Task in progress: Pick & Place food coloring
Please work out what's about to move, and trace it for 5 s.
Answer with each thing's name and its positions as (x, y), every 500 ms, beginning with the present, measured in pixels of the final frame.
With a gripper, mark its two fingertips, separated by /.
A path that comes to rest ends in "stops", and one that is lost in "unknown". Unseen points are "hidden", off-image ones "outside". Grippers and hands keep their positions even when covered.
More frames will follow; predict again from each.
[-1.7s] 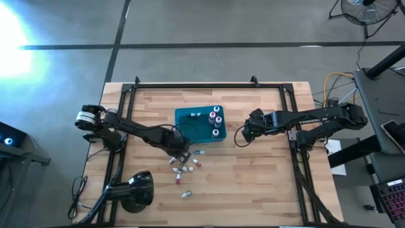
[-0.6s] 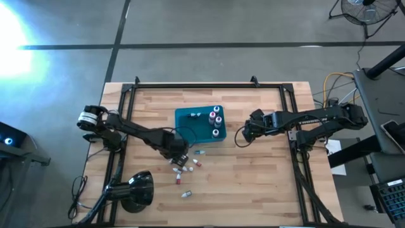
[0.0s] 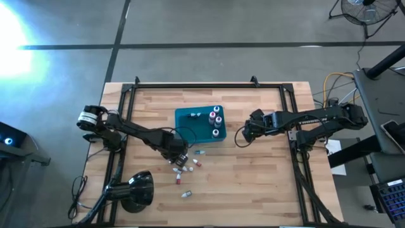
dark food coloring bottle: (172, 160) hidden (197, 129) (202, 128) stops
white-capped food coloring bottle: (177, 170) (177, 170) (177, 170) (177, 170) (177, 170) (177, 170) (177, 170) (177, 170) (178, 170) (182, 159) (187, 146)
robot's left gripper: (175, 158)/(176, 159) (176, 152)/(176, 153) (188, 122)/(191, 125) (178, 144)/(181, 150) (176, 158)/(174, 165) (176, 164)/(175, 170) (177, 167)/(175, 174) (177, 166)/(176, 171) (178, 170)/(178, 172) (180, 155)/(180, 156) (189, 123)/(191, 127)
robot's right gripper: (252, 129)/(260, 124) (252, 129)/(260, 124) (252, 129)/(260, 124) (252, 130)/(259, 125) (245, 144)/(252, 140) (246, 153)/(254, 150) stops

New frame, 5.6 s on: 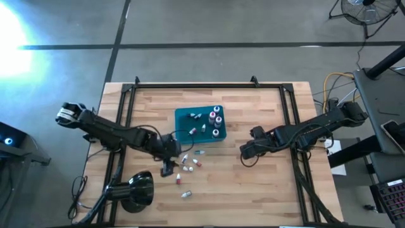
pink food coloring bottle: (178, 179) (178, 179) (178, 179) (179, 184) (180, 189) (180, 188) (181, 186) (182, 187) (183, 185) (185, 184) (187, 184)
black desk lamp: (132, 192) (132, 192) (132, 192) (132, 192) (132, 194) (133, 205) stops
robot's left gripper: (179, 157)/(179, 164) (171, 168)/(176, 172) (173, 175)/(178, 177) (180, 178)/(186, 179) (180, 177)/(185, 181) (179, 183)/(179, 190) (178, 179)/(178, 187) (180, 179)/(179, 187) (183, 181)/(182, 188) (185, 179)/(185, 184) (186, 180)/(185, 186)
robot's right gripper: (247, 150)/(255, 147) (248, 150)/(256, 148) (250, 150)/(258, 148) (257, 150)/(265, 147) (258, 150)/(266, 147) (255, 151)/(263, 148) stops

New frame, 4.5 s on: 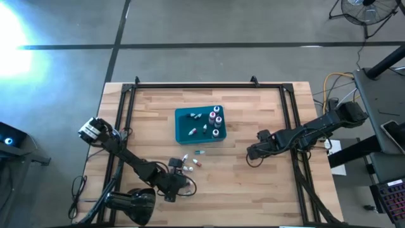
white-capped food coloring bottle: (192, 132) (192, 132) (192, 132) (192, 132) (192, 132) (192, 132) (192, 132) (188, 130) (182, 129) stops
pink food coloring bottle: (185, 184) (187, 184) (189, 182) (189, 182) (189, 182) hidden (191, 134) (191, 135) (192, 136) stops
robot's left gripper: (185, 179)/(185, 184) (186, 180)/(185, 186) (187, 179)/(188, 184) (189, 180)/(190, 185) (189, 178)/(189, 182) (188, 176)/(188, 178) (190, 140)/(190, 142) (189, 119)/(192, 124) (179, 151)/(183, 155) (180, 157)/(185, 161) (168, 158)/(173, 162)
robot's right gripper: (256, 152)/(264, 150) (256, 152)/(265, 150) (257, 152)/(265, 150) (257, 152)/(265, 150) (257, 153)/(265, 150) (257, 153)/(265, 150) (257, 153)/(265, 151) (257, 155)/(265, 153) (257, 155)/(265, 152) (252, 156)/(259, 154) (217, 168)/(219, 161)

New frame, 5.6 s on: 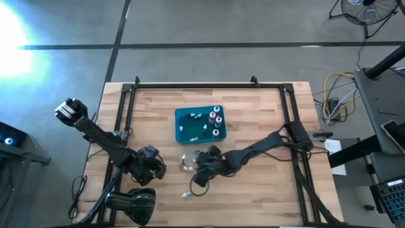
red food coloring bottle: (197, 163) hidden hidden hidden hidden hidden (201, 120) stops
robot's left gripper: (162, 163)/(166, 166) (163, 161)/(167, 165) (163, 159)/(167, 162) (163, 159)/(168, 162) (164, 157)/(168, 160) (166, 162)/(170, 166) (175, 181)/(176, 187) (184, 189)/(185, 195) (182, 189)/(184, 196) (185, 190)/(187, 196) (185, 188)/(188, 194)
robot's right gripper: (196, 169)/(200, 161) (193, 164)/(197, 157) (195, 162)/(197, 158) (196, 164)/(197, 162) (193, 129)/(195, 126) (194, 132)/(200, 123) (223, 162)/(229, 153) (238, 171)/(246, 164) (244, 170)/(252, 165) (246, 171)/(254, 166) (250, 171)/(259, 166)

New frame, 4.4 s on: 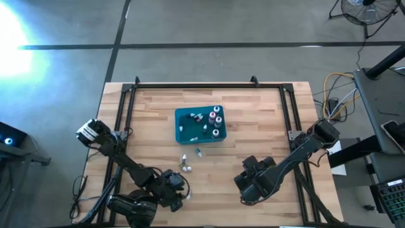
gray food coloring bottle: (189, 194) (187, 191) (186, 189) (190, 188) (191, 185) (192, 185) (192, 185) (193, 183) (194, 178) (198, 145) (199, 124)
robot's left gripper: (184, 191)/(186, 198) (187, 190)/(190, 196) (183, 185)/(186, 191) (186, 185)/(187, 188) (187, 186)/(187, 187) (188, 184)/(189, 189) (190, 181)/(190, 187) (191, 184)/(192, 188) (191, 181)/(191, 182) (193, 129)/(195, 130) (188, 121)/(191, 124)
robot's right gripper: (245, 171)/(254, 166) (250, 171)/(259, 166) (250, 170)/(259, 166) (251, 170)/(259, 165) (251, 170)/(259, 165) (254, 171)/(263, 166) (255, 171)/(263, 166) (255, 171)/(263, 165) (255, 171)/(263, 166) (253, 171)/(260, 165) (236, 176)/(243, 170)

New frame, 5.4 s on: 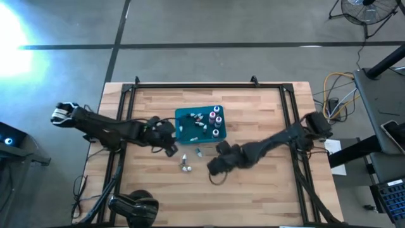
teal food coloring bottle: (199, 153) hidden hidden hidden hidden hidden hidden hidden (192, 122) stops
robot's left gripper: (174, 132)/(177, 136) (161, 134)/(163, 138) (159, 131)/(161, 135) (158, 131)/(160, 135) (158, 130)/(160, 135) (158, 130)/(160, 135) (155, 131)/(158, 135) (170, 129)/(173, 133) (176, 150)/(180, 152) (188, 167)/(190, 171) (189, 164)/(192, 169)
robot's right gripper: (212, 163)/(219, 158) (199, 158)/(206, 155) (196, 159)/(204, 154) (198, 157)/(205, 152) (198, 155)/(200, 154) (197, 154)/(199, 153) (191, 125)/(196, 122) (211, 134)/(217, 124) (233, 144)/(237, 134) (246, 144)/(251, 135) (253, 139)/(260, 131)

